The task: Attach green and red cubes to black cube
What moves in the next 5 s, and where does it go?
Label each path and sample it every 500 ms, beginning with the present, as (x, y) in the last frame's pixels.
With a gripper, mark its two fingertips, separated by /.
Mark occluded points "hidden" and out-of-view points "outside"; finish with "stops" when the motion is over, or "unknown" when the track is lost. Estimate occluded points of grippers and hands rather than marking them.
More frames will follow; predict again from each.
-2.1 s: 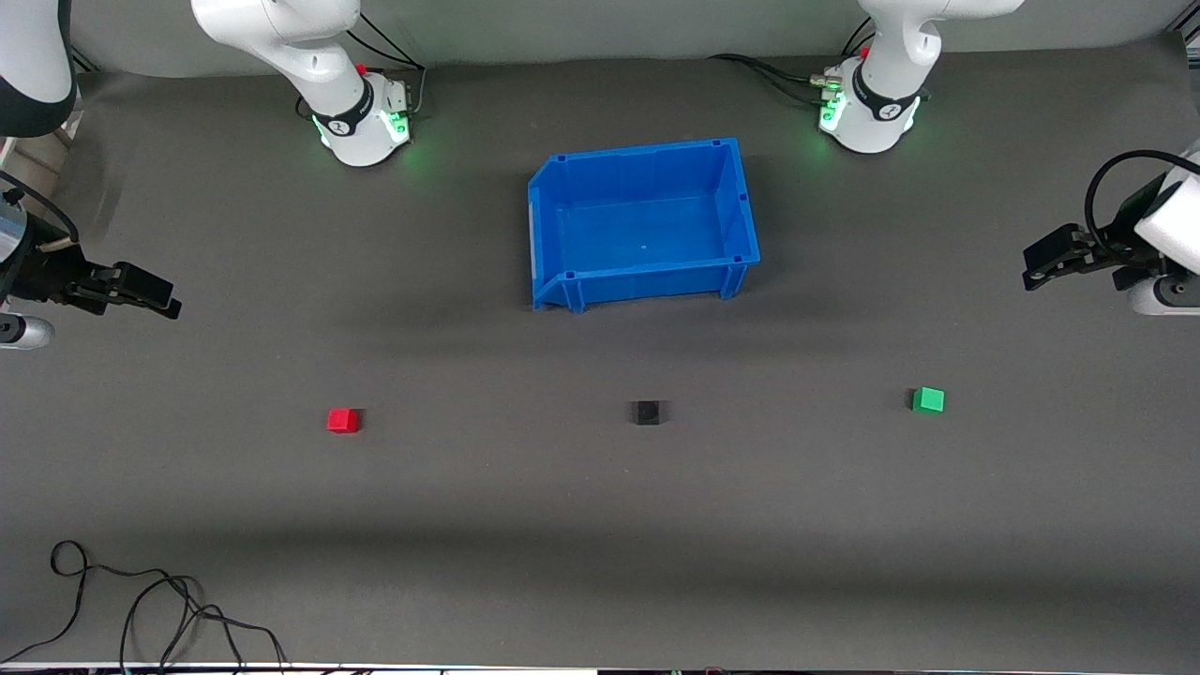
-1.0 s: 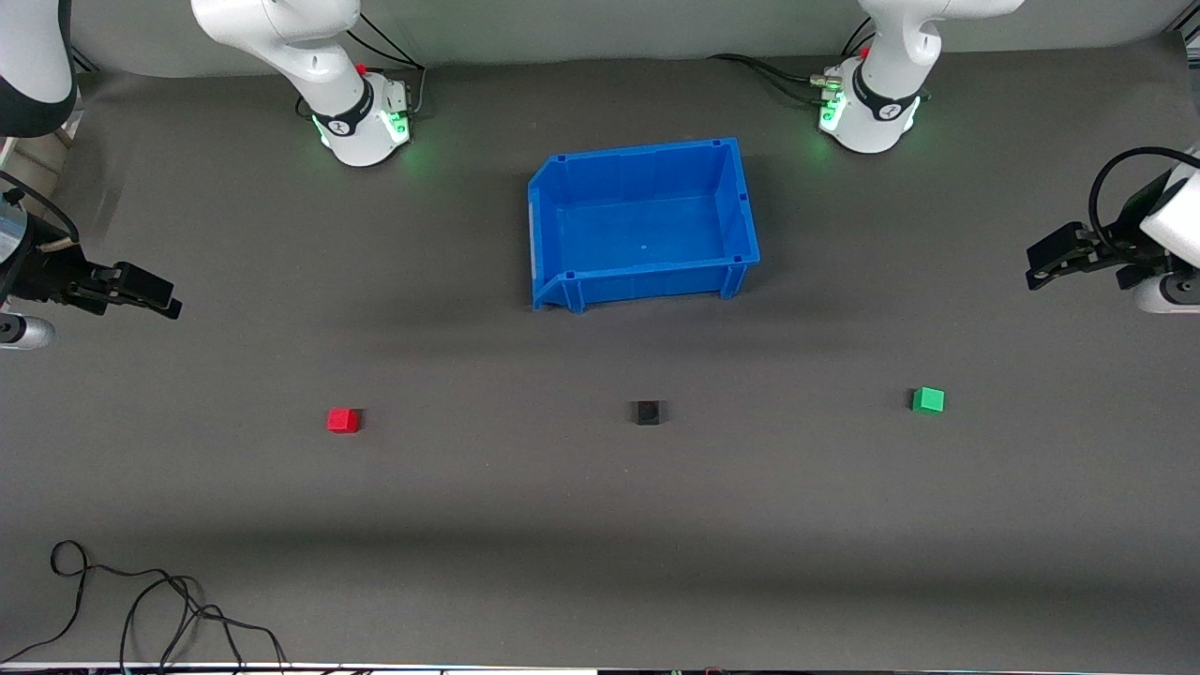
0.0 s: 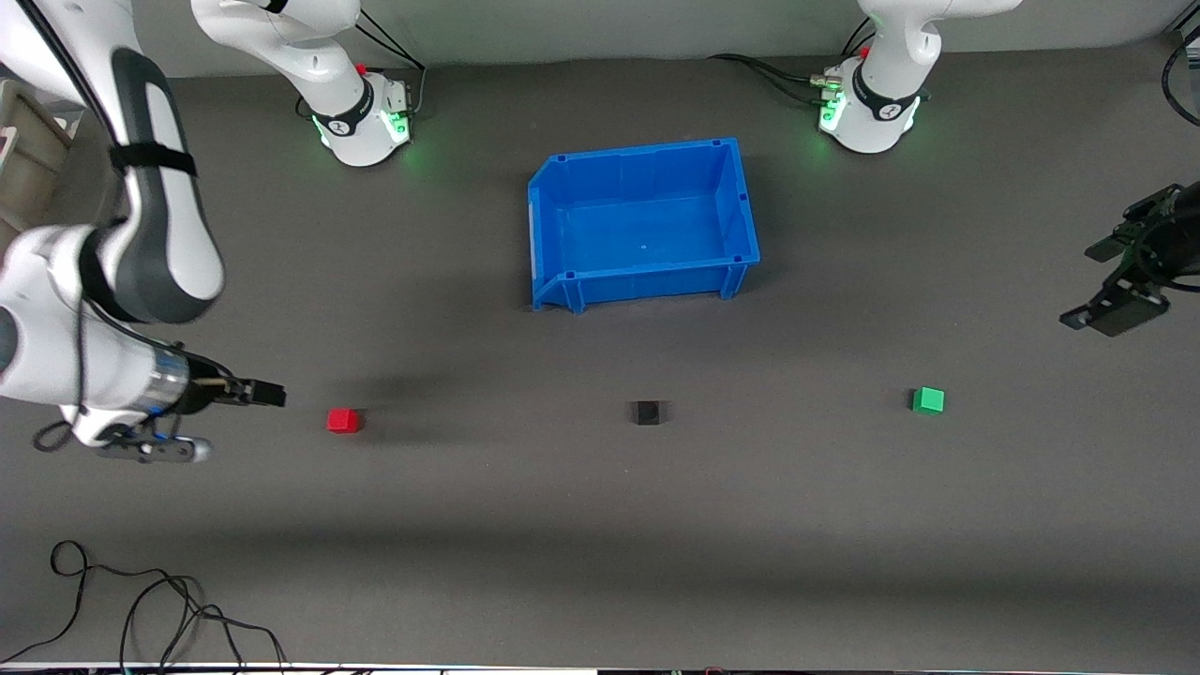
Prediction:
green cube: (928, 399) (928, 399) (928, 399) (928, 399) (928, 399) (928, 401) (927, 403) (926, 406) (903, 415) (870, 426) (837, 437)
robot's left gripper: (1069, 321)/(1091, 259) (1095, 339)/(1068, 266) (1061, 382)/(1043, 314) (1020, 397)/(1009, 339) (970, 412)/(965, 363) (951, 419)/(949, 373) (941, 430)/(937, 384) (929, 423)/(927, 396) (932, 424)/(930, 404) (920, 455)/(915, 432) (849, 457)/(845, 434)
robot's right gripper: (227, 398)/(283, 401) (270, 433)/(320, 436) (320, 440)/(368, 442) (322, 436)/(369, 437) (318, 435)/(364, 435) (324, 435)/(360, 435) (327, 434)/(359, 433) (331, 432)/(358, 432) (336, 430)/(355, 430) (333, 426)/(352, 427) (338, 418)/(354, 428)

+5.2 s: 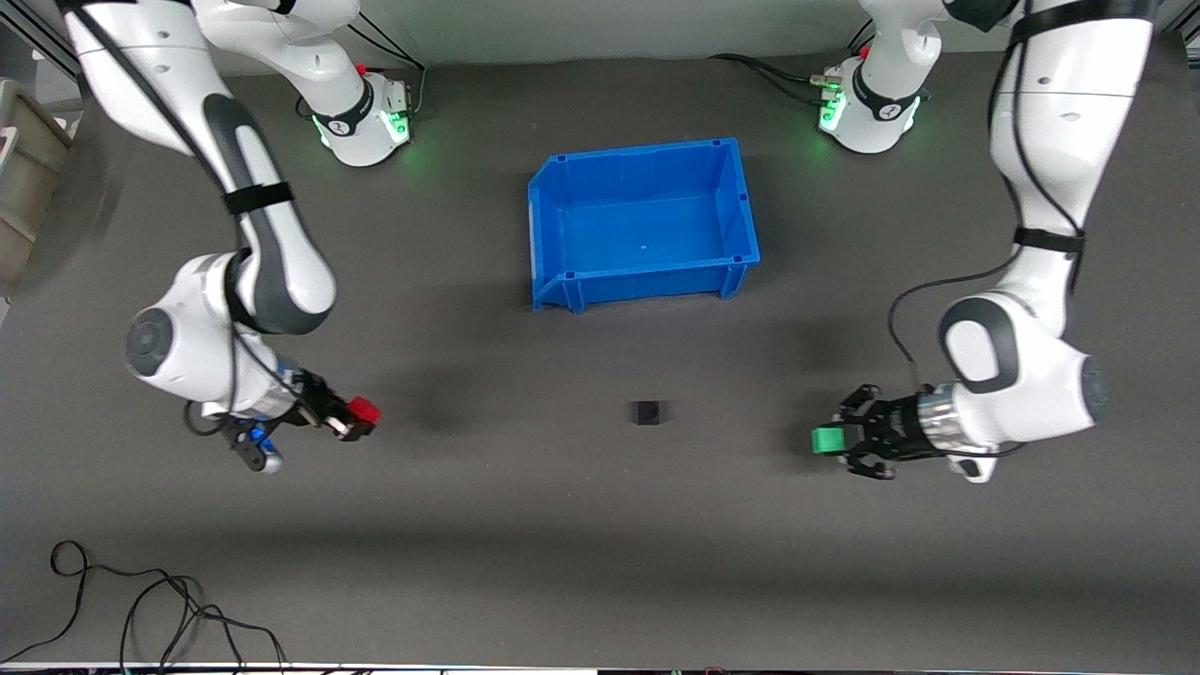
red cube: (364, 412) (458, 412) (528, 421) (562, 418) (583, 412) (604, 406) (611, 407) stops
green cube: (827, 441) (745, 427) (710, 417) (696, 419) (684, 416) (672, 413) (664, 411) stops
robot's left gripper: (825, 453)/(822, 430) (736, 440)/(735, 417) (706, 430)/(703, 409) (695, 431)/(690, 411) (676, 421)/(671, 401) (673, 426)/(668, 406) (669, 428)/(664, 408) (652, 418)/(648, 398) (657, 428)/(649, 387) (704, 455)/(694, 405) (803, 451)/(799, 399)
robot's right gripper: (360, 415)/(373, 429) (451, 412)/(454, 435) (530, 413)/(527, 435) (564, 412)/(560, 434) (600, 400)/(595, 421) (601, 396)/(597, 416) (604, 396)/(601, 416) (606, 405)/(602, 426) (606, 405)/(602, 425) (607, 402)/(604, 430) (595, 396)/(597, 448)

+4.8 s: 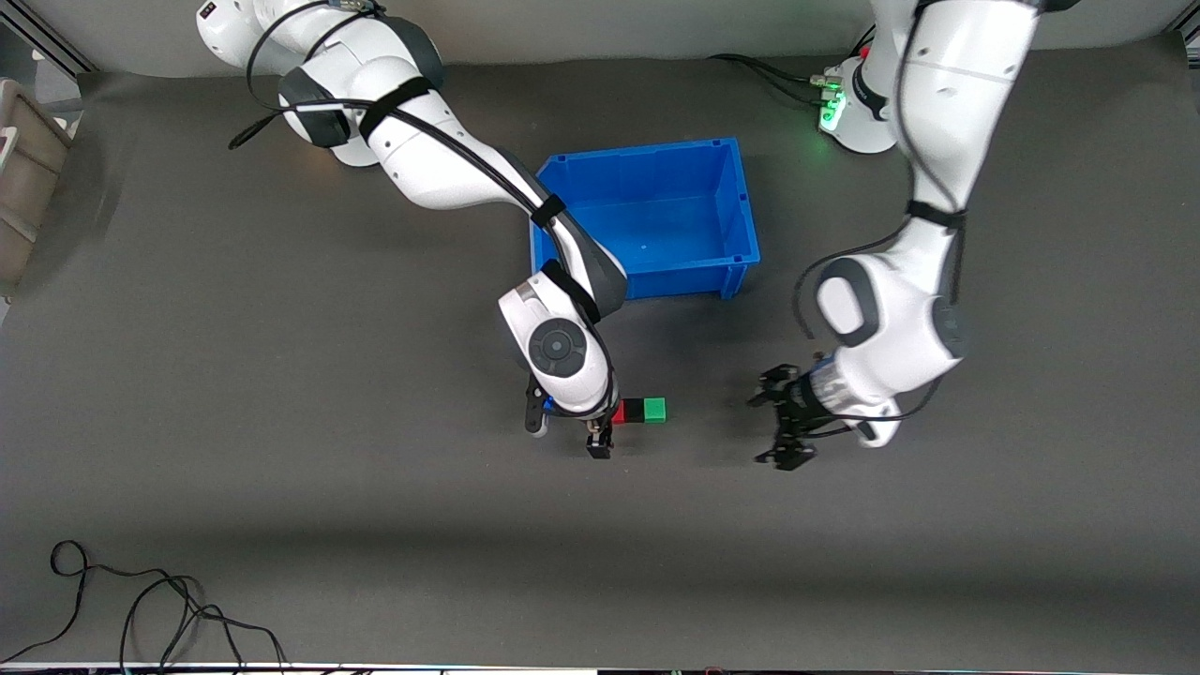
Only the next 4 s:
robot's left gripper: (761, 458)/(754, 407) (888, 424)/(898, 372) (999, 339)/(1040, 301) (1046, 294)/(1116, 282) (1058, 267)/(1136, 261) (1024, 263)/(1104, 262) stops
robot's right gripper: (610, 397)/(608, 444) (532, 375)/(546, 434) (318, 297)/(364, 347) (129, 298)/(194, 313) (139, 347)/(205, 355) (136, 340)/(204, 346) (126, 338)/(192, 343) (117, 302)/(182, 305) (92, 287)/(163, 289)

